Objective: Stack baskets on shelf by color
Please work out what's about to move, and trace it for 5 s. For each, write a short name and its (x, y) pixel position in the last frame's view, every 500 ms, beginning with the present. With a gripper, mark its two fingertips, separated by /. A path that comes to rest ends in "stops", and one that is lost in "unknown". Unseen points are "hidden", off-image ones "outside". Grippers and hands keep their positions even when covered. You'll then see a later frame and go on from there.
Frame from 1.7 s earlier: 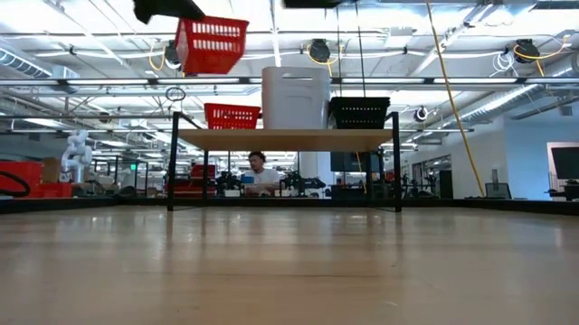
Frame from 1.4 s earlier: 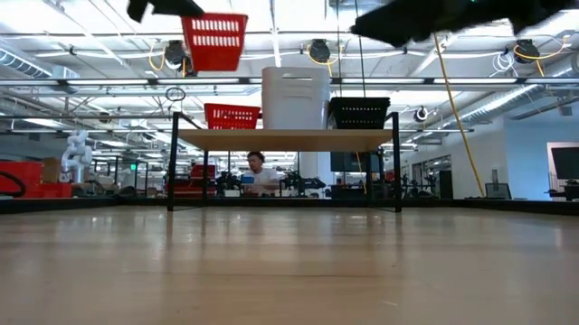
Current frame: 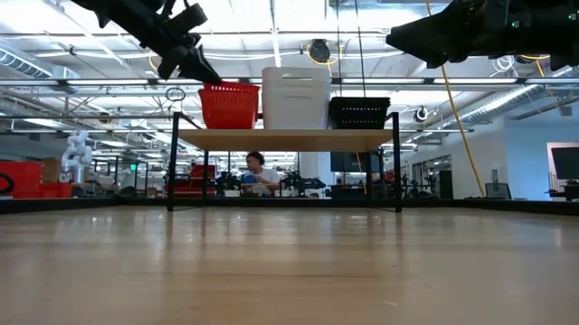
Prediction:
red plastic basket: (229, 103) (229, 106) (229, 109) (229, 110) (230, 111) (233, 105) (237, 98) (241, 91) (241, 102) (240, 111) (240, 110)
left gripper: (221, 82)/(218, 84) (213, 68)/(210, 70) (206, 54)/(202, 56) (224, 72)/(221, 74) (231, 93)/(225, 94) (230, 92)/(225, 94) (229, 86)/(224, 88) (227, 80)/(224, 82) (231, 89)/(227, 91) (238, 82)/(234, 85) (244, 73)/(240, 78)
right gripper: (385, 40)/(391, 30) (385, 41)/(390, 31) (385, 43)/(389, 32) (380, 46)/(384, 35) (379, 54)/(382, 44) stops

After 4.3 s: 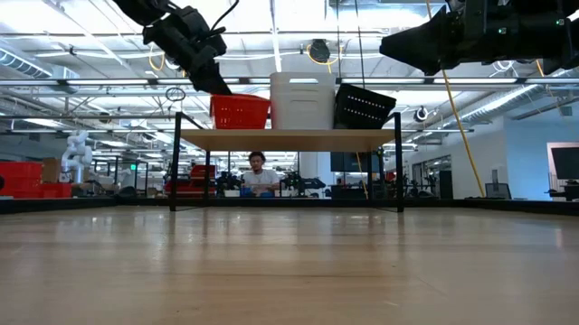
red plastic basket: (240, 112) (240, 110) (240, 110) (239, 109) (237, 105) (236, 94) (239, 78) (238, 86) (235, 100) (233, 111) (234, 112)
left gripper: (233, 97)/(229, 97) (245, 60)/(241, 67) (243, 92)/(240, 94) (240, 93)/(237, 94) (238, 86)/(234, 87) (235, 75)/(231, 77) (237, 63)/(233, 65) (231, 74)/(227, 76) (223, 90)/(218, 93) (221, 102)/(216, 104) (242, 91)/(237, 94)

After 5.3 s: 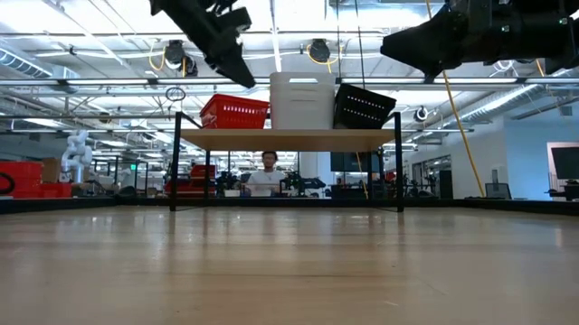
stack of white bins: (302, 102) (302, 102) (302, 102) (302, 102) (302, 102) (302, 102) (302, 102) (301, 102) (298, 102) (292, 101) (289, 100)
left gripper: (255, 84)/(250, 88) (243, 99)/(238, 100) (232, 114)/(227, 112) (231, 110)/(227, 109) (230, 107)/(227, 107) (260, 67)/(258, 68) (293, 48)/(290, 50) (298, 75)/(294, 78) (291, 76)/(288, 79) (286, 73)/(283, 76) (283, 71)/(280, 74)
right gripper: (380, 51)/(384, 38) (380, 50)/(383, 37) (379, 50)/(383, 37) (379, 57)/(383, 45) (379, 64)/(383, 53) stops

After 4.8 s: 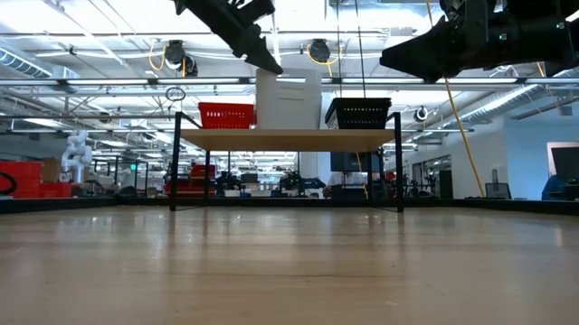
left gripper: (283, 71)/(280, 74) (283, 71)/(280, 74) (283, 68)/(279, 71) (278, 56)/(276, 59) (245, 43)/(242, 46) (145, 51)/(141, 51) outside outside outside outside outside
right gripper: (379, 62)/(382, 51) (379, 62)/(382, 51) (379, 62)/(382, 52) (379, 63)/(382, 53) (379, 62)/(382, 53) (378, 49)/(381, 43) (378, 47)/(379, 41) (382, 77)/(384, 67) (396, 54)/(404, 38) (398, 50)/(406, 33) (399, 31)/(407, 12)

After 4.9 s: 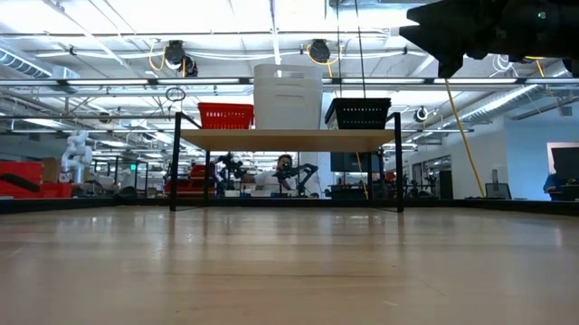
red plastic basket: hidden (98, 22) (191, 42) (219, 84) (223, 102) (223, 112) stops
left gripper: outside outside (190, 24)/(186, 23) (221, 70)/(217, 70) (227, 92)/(223, 91) (229, 88)/(224, 90) (219, 51)/(216, 56) (181, 29)/(179, 33) (159, 32)/(158, 37) (154, 51)/(153, 56) (148, 70)/(147, 75)
right gripper: (399, 32)/(407, 13) (399, 26)/(407, 7) (396, 32)/(402, 16) (391, 48)/(392, 35) (387, 59)/(386, 48) (386, 62)/(386, 51) (387, 75)/(395, 62) (394, 26)/(402, 21) (415, 16)/(424, 1) (444, 42)/(456, 3) (473, 69)/(489, 5)

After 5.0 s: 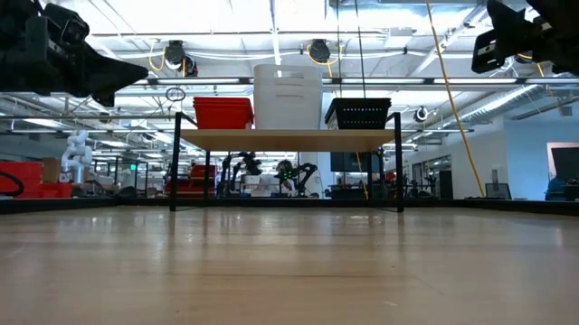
left gripper: (148, 70)/(147, 75) (147, 82)/(146, 86) stops
right gripper: (473, 69)/(489, 5) (470, 84)/(471, 32) (469, 95)/(458, 51) (469, 96)/(454, 53) stops

